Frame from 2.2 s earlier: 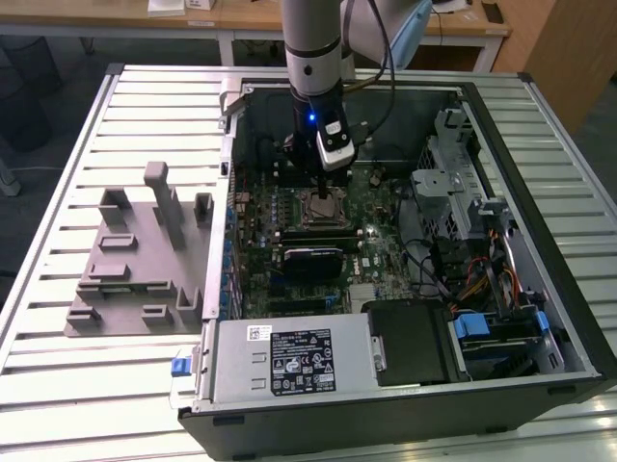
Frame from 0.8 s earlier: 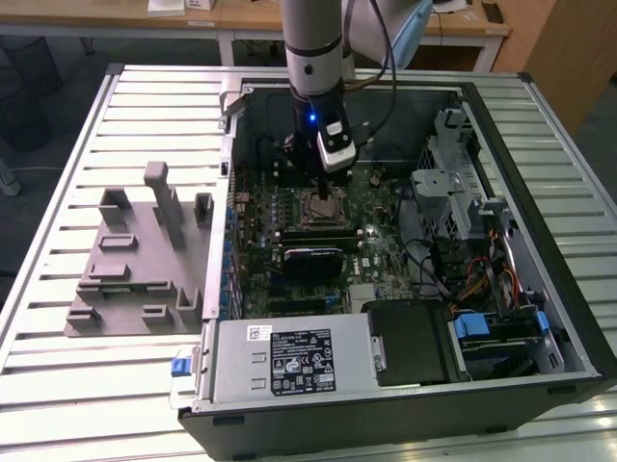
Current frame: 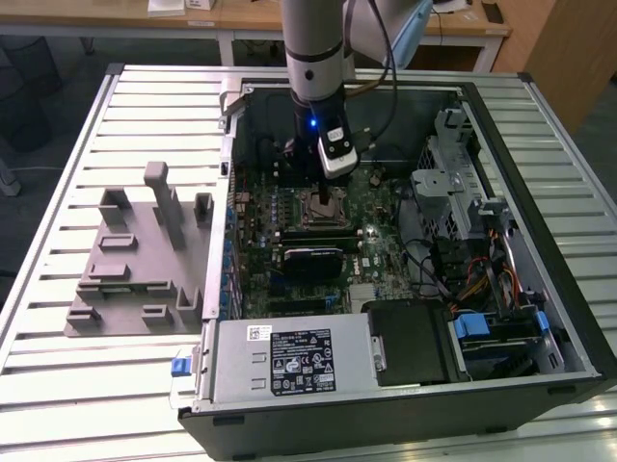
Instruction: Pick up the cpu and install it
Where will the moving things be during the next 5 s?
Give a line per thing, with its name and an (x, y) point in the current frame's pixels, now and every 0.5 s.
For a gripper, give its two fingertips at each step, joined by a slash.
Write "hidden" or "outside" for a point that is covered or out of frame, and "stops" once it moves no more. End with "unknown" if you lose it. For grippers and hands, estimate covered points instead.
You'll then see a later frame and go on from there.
gripper: (317, 230)/(317, 230) (318, 232)/(317, 232) (318, 235)/(318, 235) (319, 239)/(319, 239) (320, 243)/(319, 243) (320, 245)/(319, 245) (318, 245)/(318, 245) (318, 245)/(317, 245) (315, 245)/(315, 245) (311, 245)/(311, 245) (310, 247)/(310, 247)

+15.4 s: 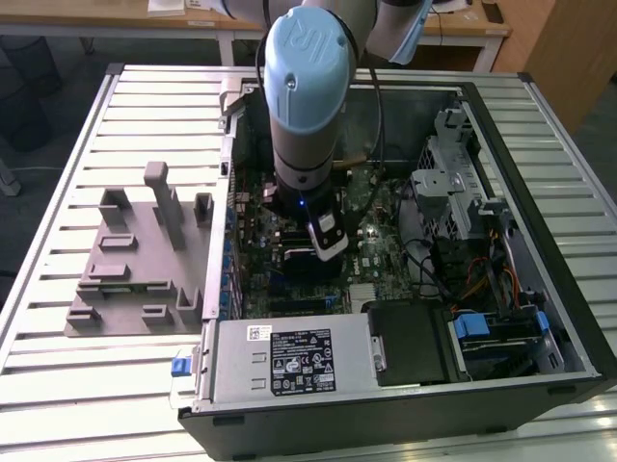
gripper: (291, 253)/(290, 253) (291, 254)/(290, 254) (291, 254)/(290, 254) (291, 252)/(290, 252) (291, 247)/(291, 247) (291, 243)/(291, 243) (292, 246)/(292, 246) (295, 245)/(294, 245) (300, 244)/(299, 244) (302, 242)/(302, 242) (305, 240)/(305, 240)

